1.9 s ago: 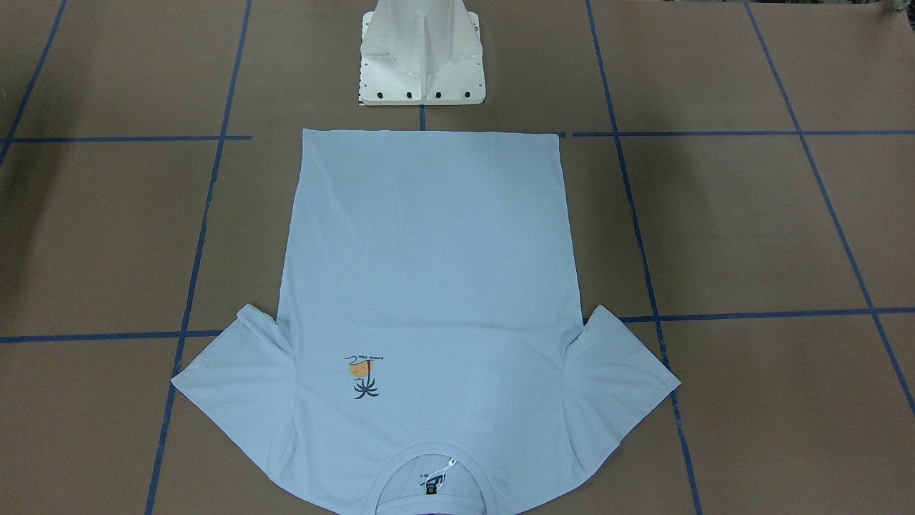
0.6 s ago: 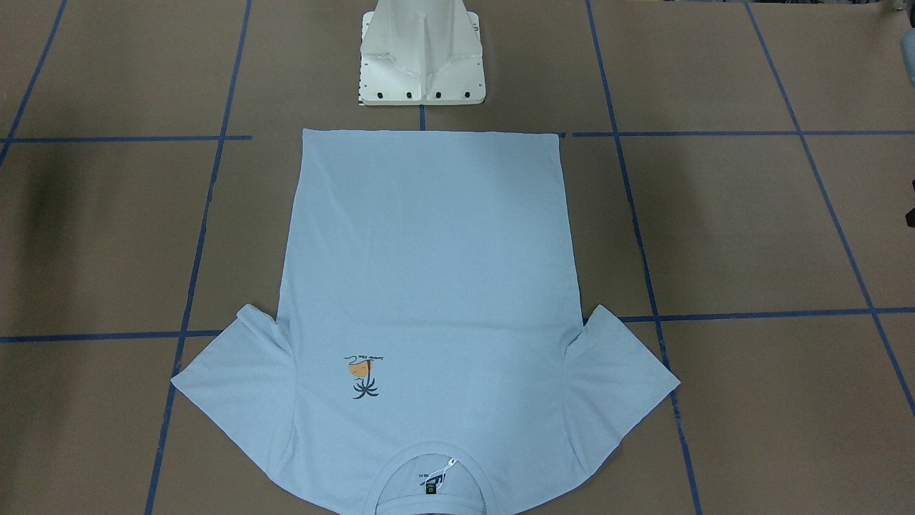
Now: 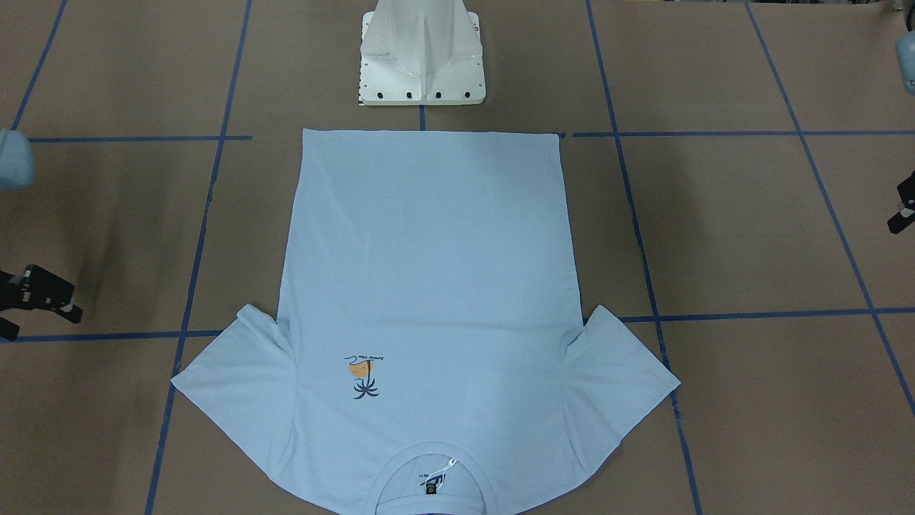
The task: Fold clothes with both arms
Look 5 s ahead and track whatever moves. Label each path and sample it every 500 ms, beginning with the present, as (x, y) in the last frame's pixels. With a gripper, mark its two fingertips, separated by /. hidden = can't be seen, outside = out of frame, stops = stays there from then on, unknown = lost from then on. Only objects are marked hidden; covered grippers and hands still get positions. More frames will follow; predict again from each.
robot's left gripper: outside/(895, 231) outside/(895, 233) outside/(895, 234) outside/(895, 233) outside/(895, 233) outside/(895, 234) outside/(895, 234) outside/(895, 235) outside/(896, 238) outside/(891, 252) (826, 294)/(767, 286)
robot's right gripper: (77, 319)/(19, 334) (182, 363)/(126, 376) (209, 368)/(157, 380) (208, 369)/(158, 380) (203, 373)/(162, 381) (186, 379)/(185, 379) (219, 368)/(218, 368) (353, 358)/(353, 358) (404, 380)/(391, 383) (389, 395)/(333, 403) (350, 369)/(284, 372)

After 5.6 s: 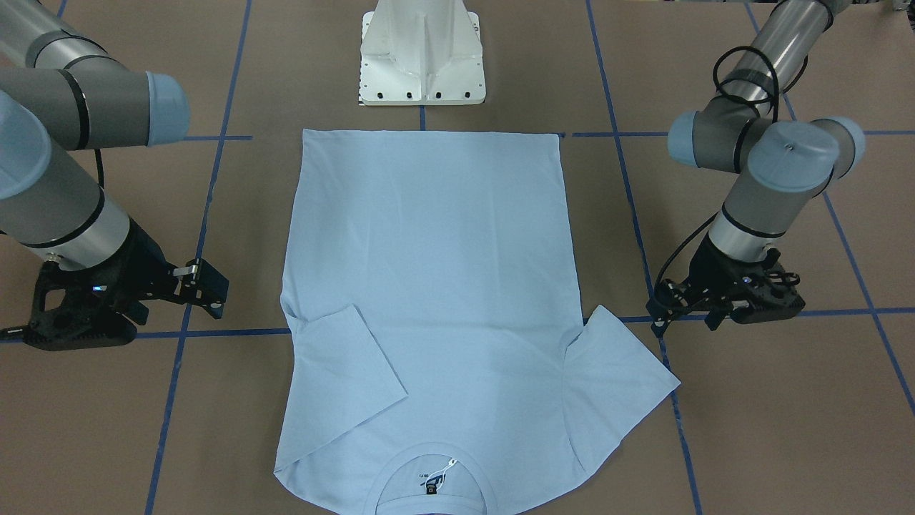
robot's left gripper: (708, 330)/(658, 335) (708, 377)/(659, 385) (699, 382)/(651, 390) (689, 380)/(644, 386) (683, 383)/(649, 387) (661, 386)/(658, 387) (624, 381)/(623, 381) (497, 375)/(496, 375) (493, 374)/(453, 382) (540, 406)/(486, 419) (590, 444)/(538, 461)

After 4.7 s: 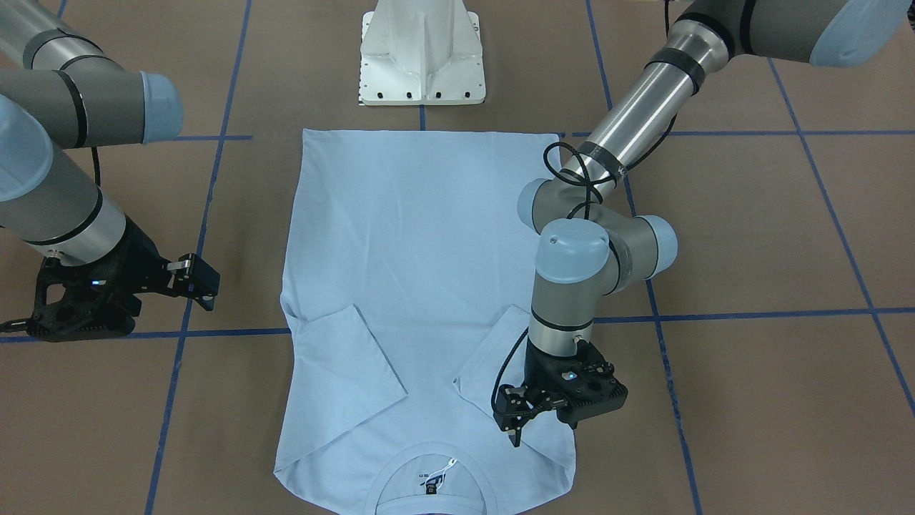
robot's left gripper: (568, 429)/(515, 444) (595, 453)/(550, 468) (585, 465)/(546, 477) (578, 473)/(564, 477) (573, 476)/(572, 476) (598, 493)/(597, 493) (617, 499)/(604, 503) (640, 490)/(584, 500) (637, 413)/(578, 414) (640, 299)/(582, 292) (639, 245)/(585, 235)
robot's right gripper: (209, 305)/(142, 310) (210, 307)/(143, 313) (209, 308)/(142, 313) (209, 309)/(142, 314) (208, 310)/(141, 314) (208, 310)/(142, 315) (208, 310)/(141, 315) (207, 310)/(141, 315) (225, 278)/(162, 280) (262, 214)/(208, 215) (300, 171)/(253, 171)

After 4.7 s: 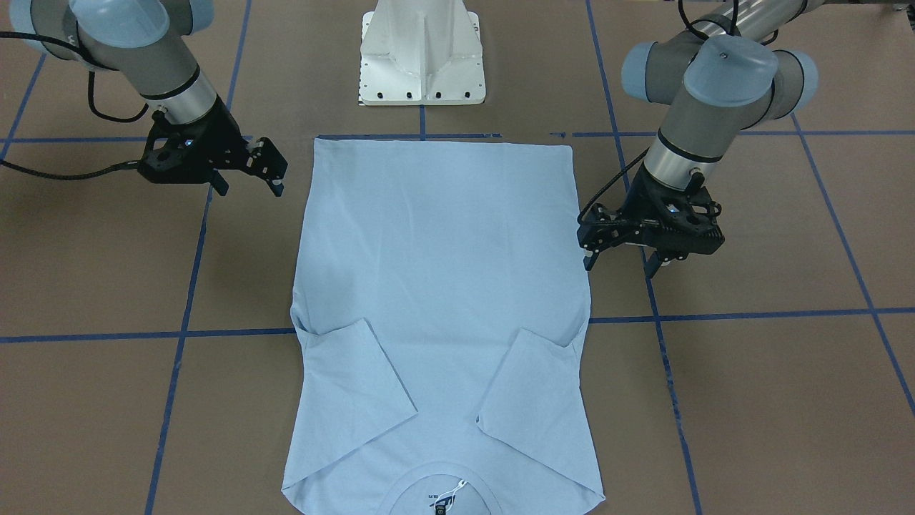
robot's left gripper: (644, 276)/(588, 268) (627, 230)/(574, 217) (621, 228)/(569, 215) (622, 228)/(570, 216) (624, 229)/(572, 218) (624, 230)/(573, 218) (624, 230)/(573, 218) (591, 205)/(543, 199) (579, 168)/(537, 169) (588, 154)/(547, 157) (589, 152)/(549, 157)
robot's right gripper: (279, 194)/(228, 193) (318, 155)/(273, 155) (340, 134)/(296, 134) (340, 144)/(299, 143) (341, 151)/(305, 150) (332, 152)/(317, 152) (327, 151)/(326, 150) (335, 137)/(334, 137) stops

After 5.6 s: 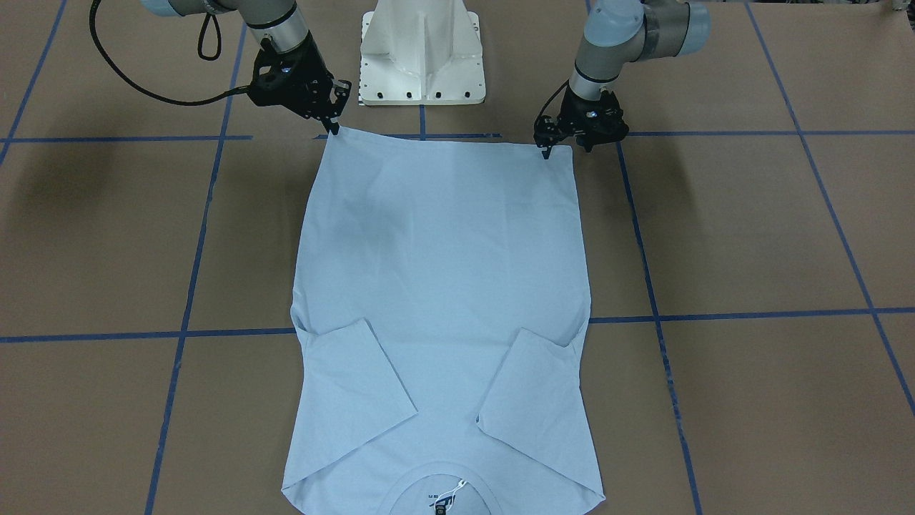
light blue T-shirt: (443, 338) (443, 338) (443, 338) (443, 338) (443, 338) (441, 320) (434, 280) (429, 247) (430, 255) (431, 268) (434, 289)
robot's left gripper: (585, 153)/(545, 159) (582, 154)/(546, 159) (577, 156)/(549, 160) (572, 155)/(552, 158) (563, 155)/(555, 156) (553, 147)/(552, 147) (541, 105)/(540, 105) (532, 60)/(531, 59) (528, 63)/(527, 63) (544, 106)/(542, 106) (546, 169)/(545, 169)
robot's right gripper: (335, 133)/(334, 133) (334, 134)/(333, 134) (334, 134)/(333, 135) (333, 135)/(332, 135) (332, 135)/(331, 135) (329, 131)/(328, 131) (298, 99)/(297, 99) (285, 63)/(284, 63) (300, 75)/(299, 75) (279, 141)/(278, 141) (278, 202)/(277, 202)

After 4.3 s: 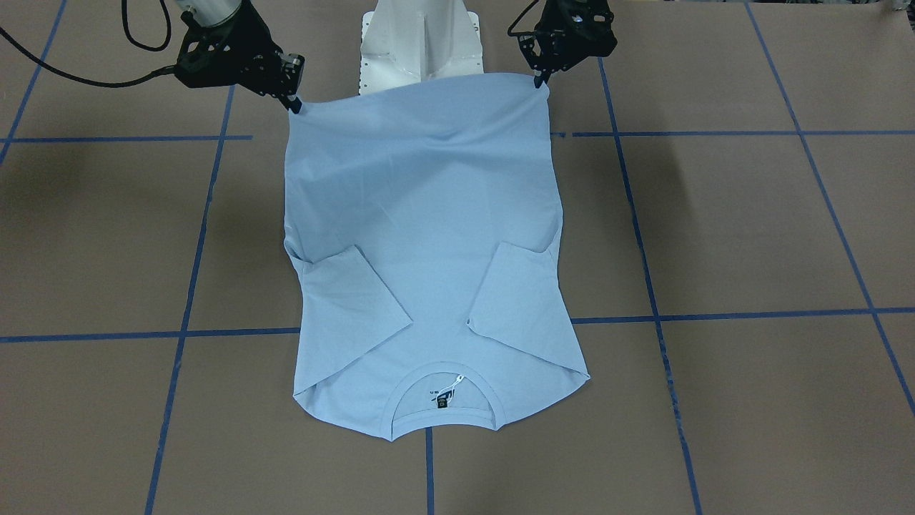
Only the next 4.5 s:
light blue T-shirt: (430, 259) (433, 280) (435, 301) (435, 312) (435, 317) (436, 320) stops
robot's left gripper: (538, 89)/(537, 88) (544, 137)/(543, 137) (577, 220)/(576, 220) (599, 268)/(598, 268) (588, 298)/(587, 298) (598, 331)/(596, 331) (604, 346)/(602, 346) (597, 348)/(595, 349) (599, 346)/(579, 350) (612, 338)/(559, 349)
robot's right gripper: (297, 112)/(296, 112) (270, 177)/(269, 177) (284, 224)/(283, 223) (281, 281)/(280, 281) (289, 347)/(288, 347) (297, 374)/(296, 374) (292, 381)/(290, 380) (297, 377)/(295, 376) (302, 377)/(293, 374) (323, 352)/(280, 341)

